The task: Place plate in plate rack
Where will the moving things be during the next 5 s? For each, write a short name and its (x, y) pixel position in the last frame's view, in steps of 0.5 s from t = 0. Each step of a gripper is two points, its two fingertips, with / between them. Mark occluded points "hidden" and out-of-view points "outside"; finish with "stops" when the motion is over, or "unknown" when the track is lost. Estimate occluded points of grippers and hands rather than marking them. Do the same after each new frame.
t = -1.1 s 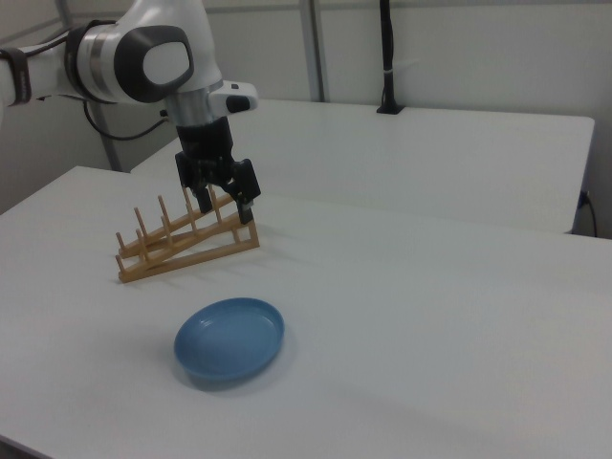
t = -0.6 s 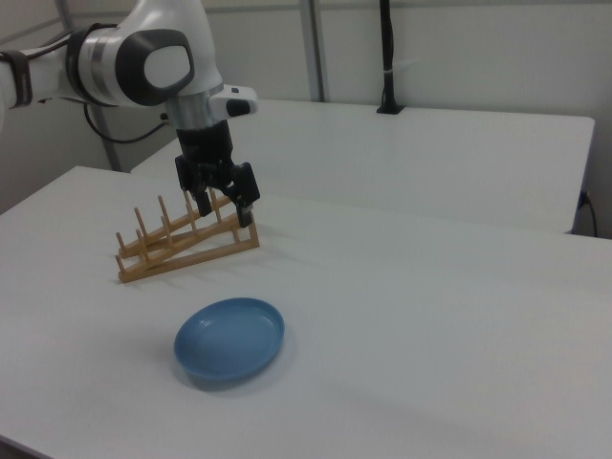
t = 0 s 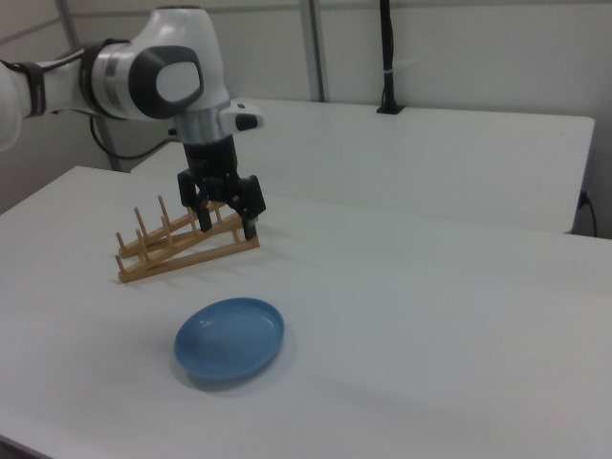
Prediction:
blue plate: (229, 339) (229, 339) (229, 339) (226, 337) (227, 328) (234, 309) (242, 290) (237, 240) (229, 183) (220, 143) (205, 162)
black robot gripper: (207, 230)/(251, 239) (227, 265)/(269, 273) (248, 300)/(287, 307) (259, 325)/(286, 329) (267, 325)/(283, 328) (275, 302)/(287, 305) (283, 280)/(290, 282) (269, 221)/(275, 221) (251, 155)/(257, 154) (232, 106)/(238, 103) (212, 125)/(217, 122)

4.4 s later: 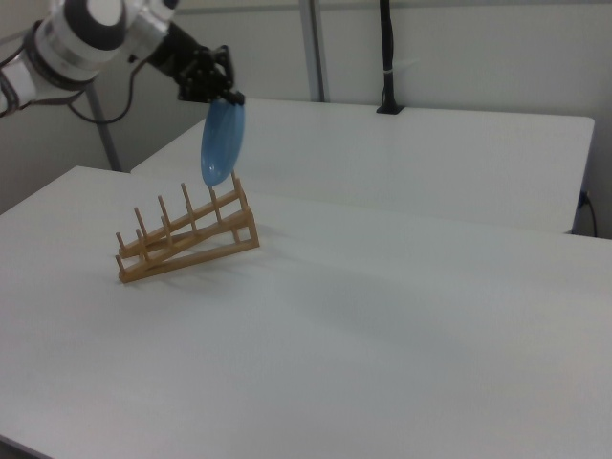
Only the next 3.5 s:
blue plate: (223, 139) (208, 158) (193, 177) (178, 196) stops
black robot gripper: (236, 102)/(242, 99) (216, 121)/(221, 118) (195, 141)/(200, 137) (175, 160)/(180, 156) (153, 161)/(170, 162) (130, 163)/(160, 168) (141, 176)/(179, 183) (164, 192)/(207, 201)

